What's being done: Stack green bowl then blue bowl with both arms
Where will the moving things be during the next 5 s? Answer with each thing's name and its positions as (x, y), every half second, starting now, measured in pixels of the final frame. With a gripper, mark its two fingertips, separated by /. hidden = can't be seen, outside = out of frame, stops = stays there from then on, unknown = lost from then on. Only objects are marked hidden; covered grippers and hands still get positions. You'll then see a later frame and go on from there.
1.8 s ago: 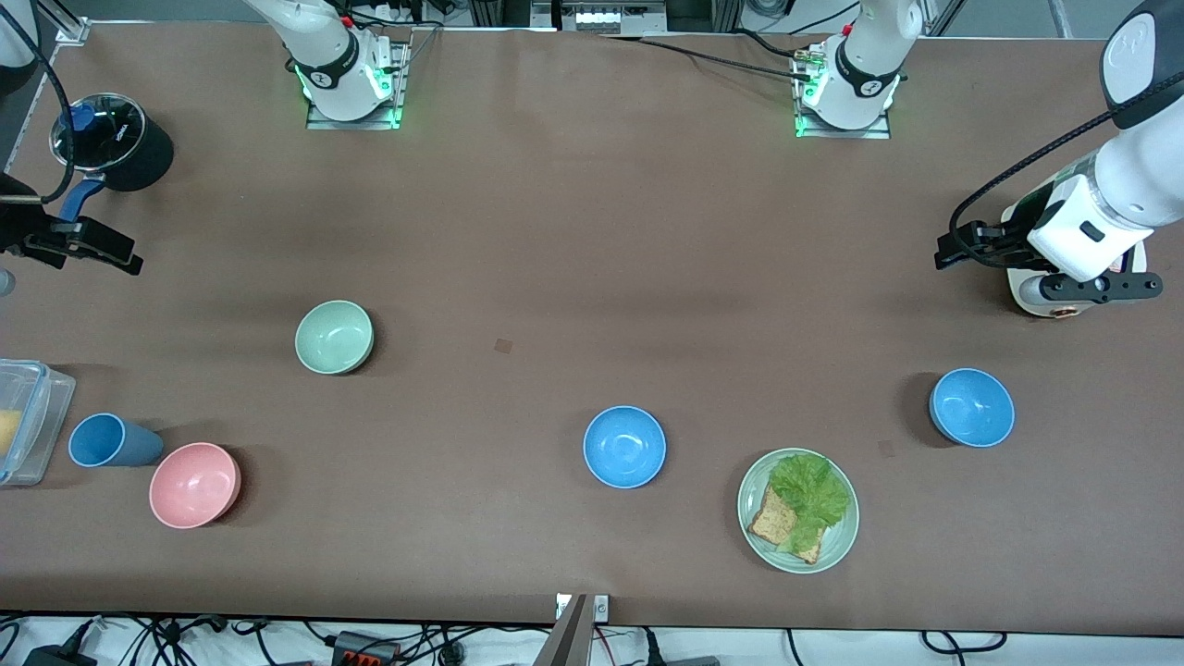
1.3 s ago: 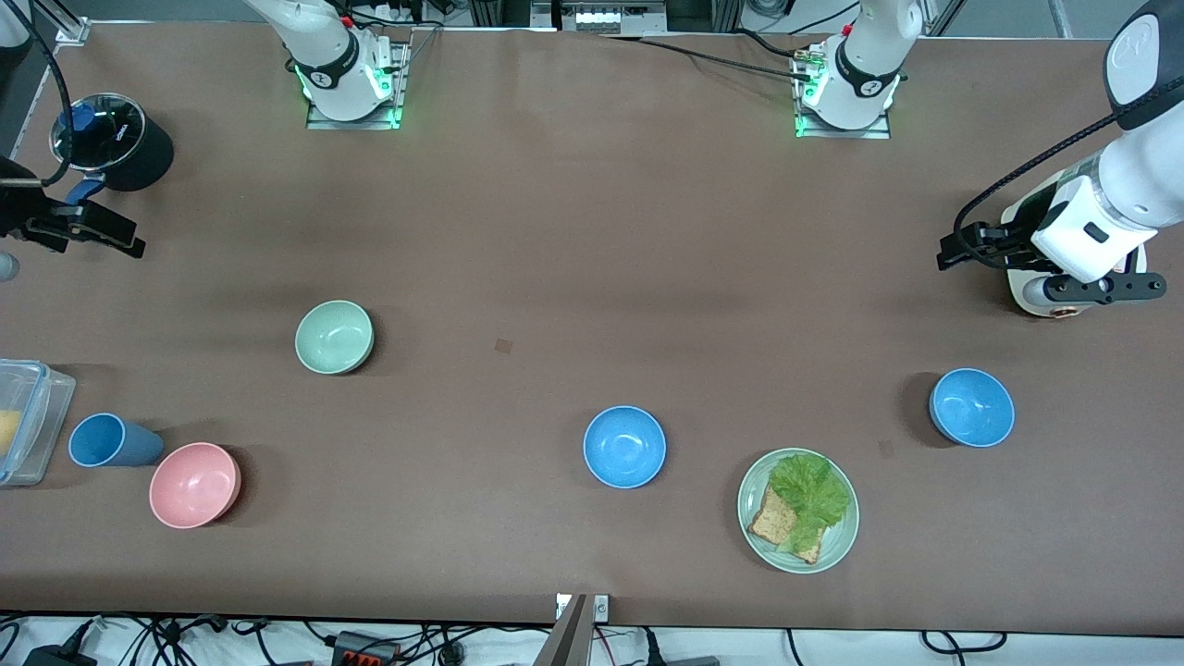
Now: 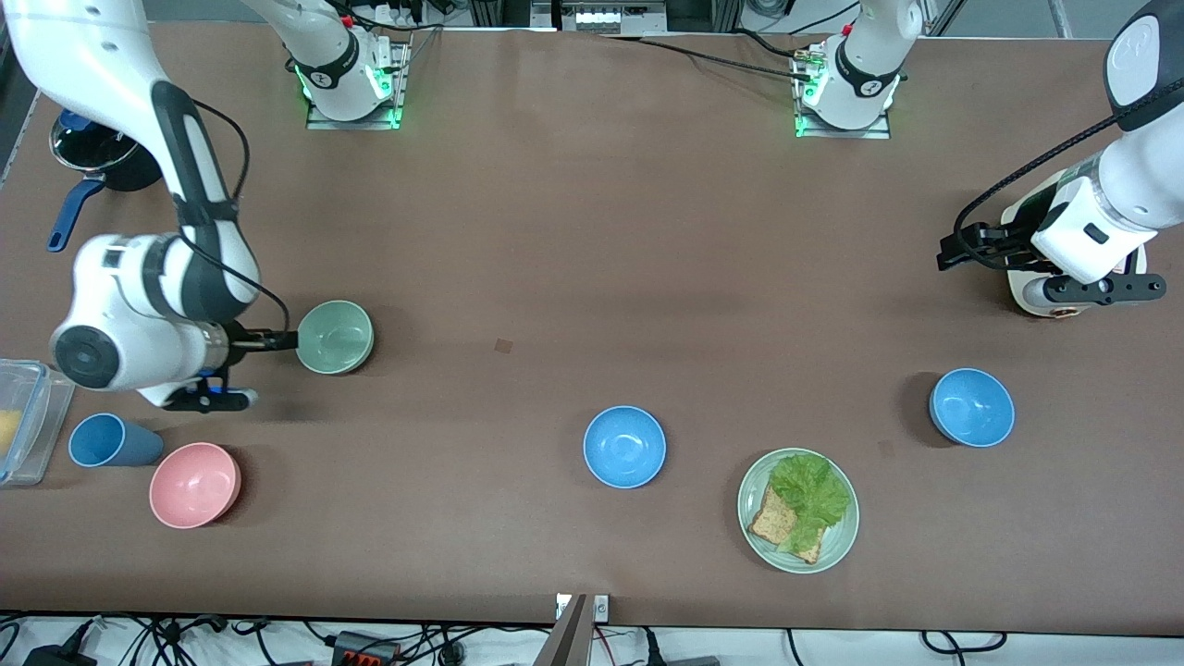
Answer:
green bowl: (335, 337) (335, 337) (359, 343) (465, 325) (557, 292) (591, 286) (603, 289) stops
blue bowl: (971, 407) (971, 407) (971, 407) (971, 407) (971, 407) (971, 407) (971, 407) (966, 406) (959, 401) (944, 396) (881, 384)
robot's left gripper: (941, 264)/(1005, 263) (940, 266)/(1004, 264) (946, 290)/(1007, 288) (954, 342)/(1012, 346) (973, 390)/(1026, 400) (982, 407)/(1032, 421) (990, 415)/(1017, 424) (998, 420)/(1000, 421) (1000, 417)/(1002, 419) (977, 413)/(980, 414) (946, 409)/(949, 410)
robot's right gripper: (239, 336)/(290, 337) (278, 340)/(305, 340) (311, 341)/(313, 341) (423, 336)/(425, 335) (524, 287)/(526, 287) (563, 287)/(567, 287) (527, 299)/(569, 299) (357, 321)/(417, 333) (204, 326)/(267, 339) (82, 289)/(149, 302) (41, 265)/(115, 273)

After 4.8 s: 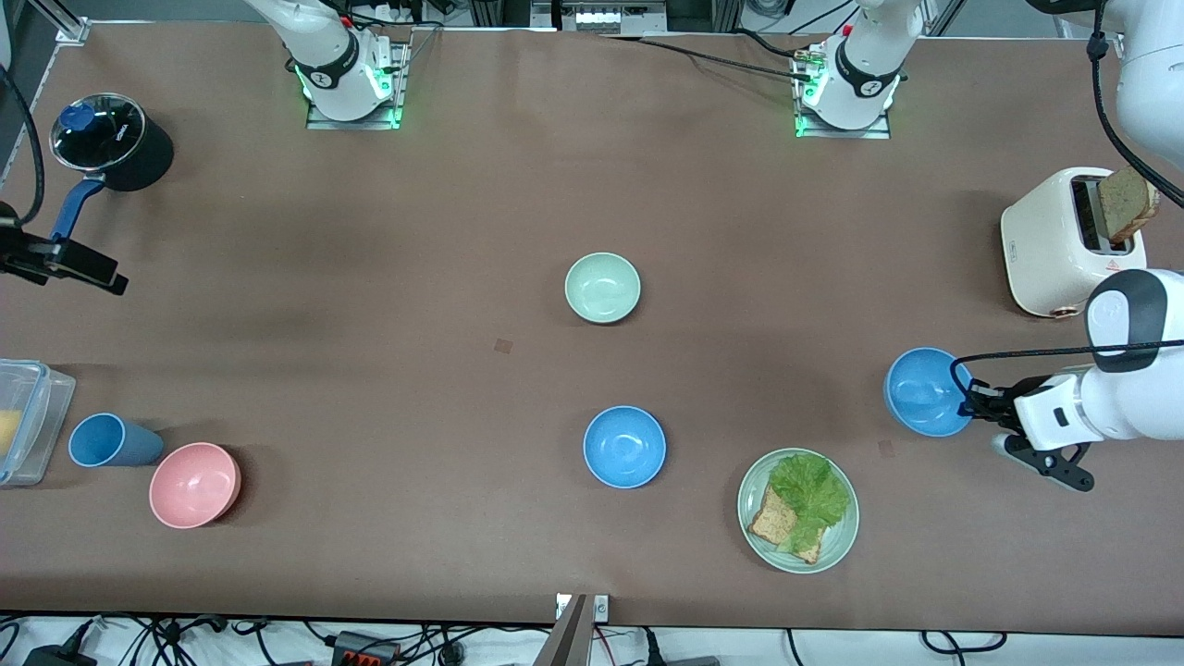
blue bowl: (931, 392) (829, 376) (727, 360) (665, 338) (617, 300) (607, 284) (600, 270) (601, 273) (603, 280) stops
robot's left gripper: (961, 411)/(964, 412) (892, 403)/(895, 404) (764, 368)/(766, 368) (699, 339)/(702, 339) (654, 299)/(656, 298) (639, 273)/(641, 273) (632, 269)/(635, 270) (639, 277)/(641, 277) (639, 283)/(652, 284) (656, 290)/(672, 290) (723, 311)/(741, 311)
robot's right gripper: (50, 278)/(121, 287) (51, 256)/(124, 263) (69, 262)/(140, 268) (67, 261)/(140, 265) (70, 261)/(143, 264) (58, 252)/(133, 256) stops

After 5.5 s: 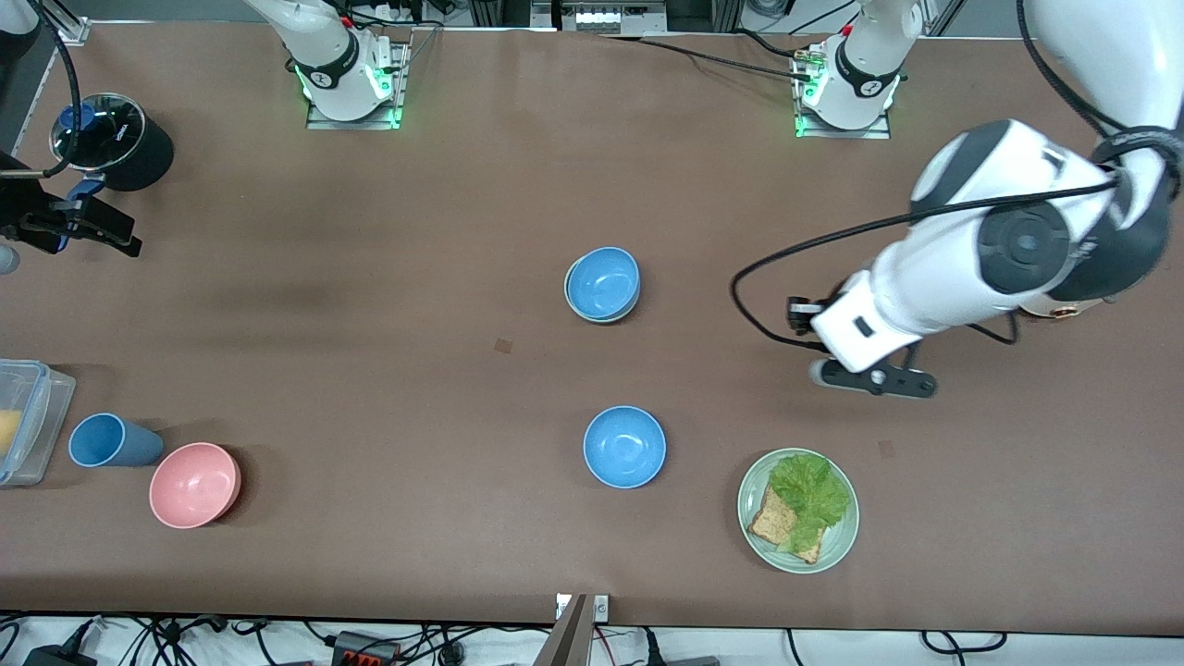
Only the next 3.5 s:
robot's left gripper: (797, 328)/(819, 331) (891, 323)/(916, 328) (957, 301)/(984, 305) (952, 286)/(992, 292) (942, 279)/(1010, 286) (954, 273)/(1023, 280) (959, 277)/(1028, 283) (963, 289)/(1033, 295)
robot's right gripper: (60, 248)/(134, 250) (76, 255)/(148, 257) (80, 258)/(152, 259) (75, 260)/(151, 259) (97, 269)/(170, 267) (100, 260)/(173, 259) stops

